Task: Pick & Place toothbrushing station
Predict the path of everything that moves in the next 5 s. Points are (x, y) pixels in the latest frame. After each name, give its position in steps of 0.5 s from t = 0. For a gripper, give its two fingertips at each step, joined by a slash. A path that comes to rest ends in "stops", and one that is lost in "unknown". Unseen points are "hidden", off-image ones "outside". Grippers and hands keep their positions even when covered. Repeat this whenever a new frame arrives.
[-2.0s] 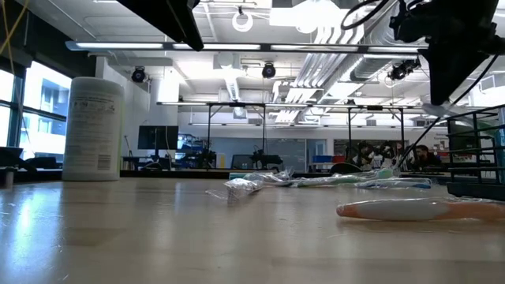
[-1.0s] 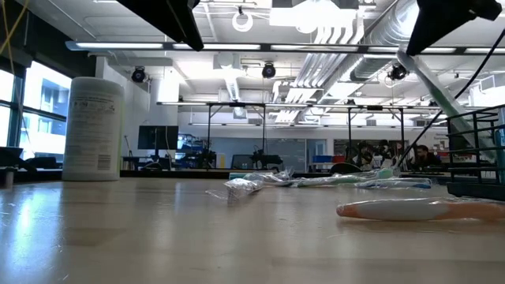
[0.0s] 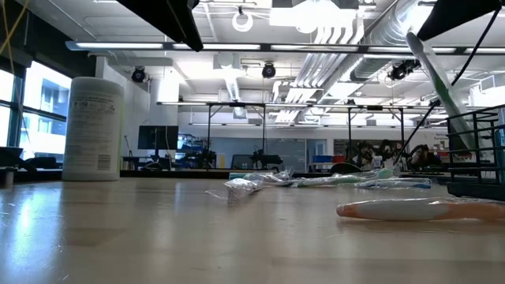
green and white wrapped toothbrush: (444, 92) (458, 103) (460, 108) (462, 112) (463, 115) (463, 115) (463, 115) (461, 118) stops
robot's left gripper: (200, 50)/(183, 41) (200, 50)/(183, 40) (200, 49)/(183, 40) (201, 49)/(184, 40) (201, 49)/(183, 40) (196, 53)/(177, 45) (169, 63)/(142, 48) outside outside outside outside
robot's right gripper: (419, 38)/(419, 38) (430, 47)/(430, 47) (430, 47)/(431, 47) (437, 54)/(439, 54) (433, 50)/(444, 54) (451, 31)/(457, 38) outside outside outside outside outside

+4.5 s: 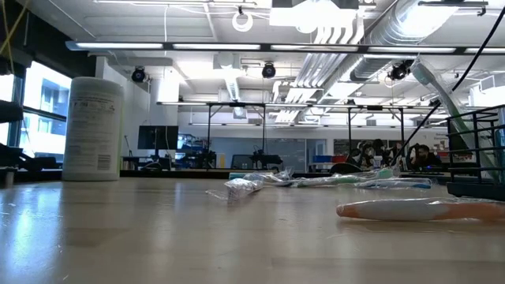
orange and white wrapped toothbrush: hidden hidden hidden hidden (126, 6) (124, 6) (140, 2) (172, 12) (198, 20) hidden hidden
robot's left gripper: outside outside outside outside outside outside outside outside outside outside outside/(239, 17)

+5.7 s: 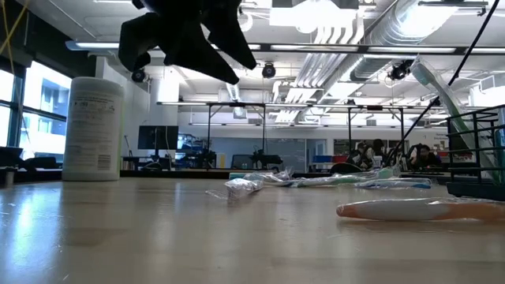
robot's left gripper: (254, 68)/(238, 81) (256, 78)/(241, 81) (258, 71)/(241, 72) (255, 67)/(236, 66) (255, 67)/(236, 65) (255, 67)/(235, 65) (255, 67)/(236, 65) (255, 67)/(236, 65) (252, 72)/(236, 67) (238, 88)/(233, 100) (237, 113)/(238, 115)

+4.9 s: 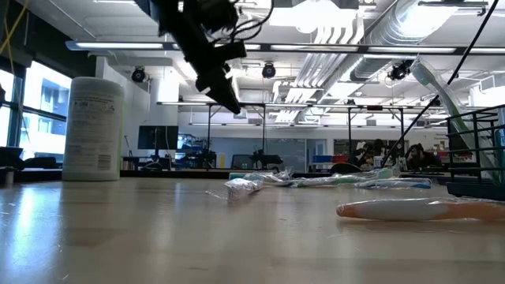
teal toothpaste tube: (246, 177) (246, 177) (246, 177) (246, 177) (246, 177) (246, 177) (245, 173) (243, 170) (277, 55) (267, 2) (268, 9)
robot's left gripper: (239, 110)/(239, 113) (233, 117)/(234, 116) (232, 130)/(231, 131) (239, 154)/(236, 153) (240, 175)/(237, 176) (241, 183)/(239, 185) (240, 184)/(239, 185) (236, 172)/(235, 173) (270, 67)/(266, 67) outside/(274, 1) (260, 20)/(257, 22)

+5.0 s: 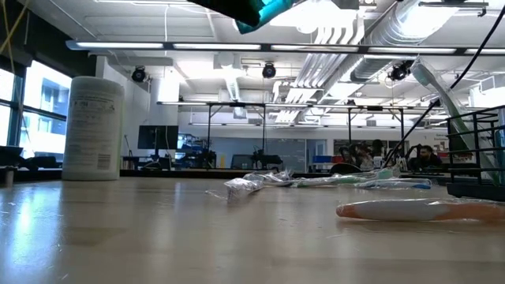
teal toothpaste tube: (268, 9) (262, 7) (256, 5) (255, 5) (254, 4) (253, 3) (252, 3) (252, 2) hidden hidden hidden
robot's left gripper: (260, 20)/(257, 22) (258, 17)/(256, 19) (254, 11)/(251, 12) (255, 10)/(252, 12) (261, 3)/(259, 5) (260, 4)/(259, 5) (261, 3)/(257, 6) (260, 4)/(253, 11) (254, 11)/(248, 20) (243, 22)/(234, 35) (243, 27)/(233, 41)
robot's right gripper: outside outside/(324, 18) outside/(302, 13) outside outside outside outside outside outside outside outside

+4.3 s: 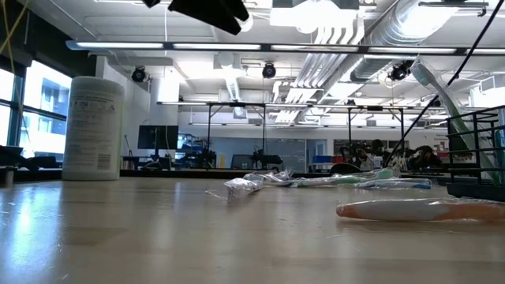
robot's left gripper: (247, 17)/(239, 30) (242, 23)/(231, 38) (244, 38)/(236, 51) (243, 45)/(235, 58) (242, 46)/(234, 59) (232, 53)/(223, 66) (227, 57)/(217, 70) (225, 58)/(215, 71) (219, 62)/(209, 74) (217, 57)/(205, 73) (212, 71)/(201, 83)

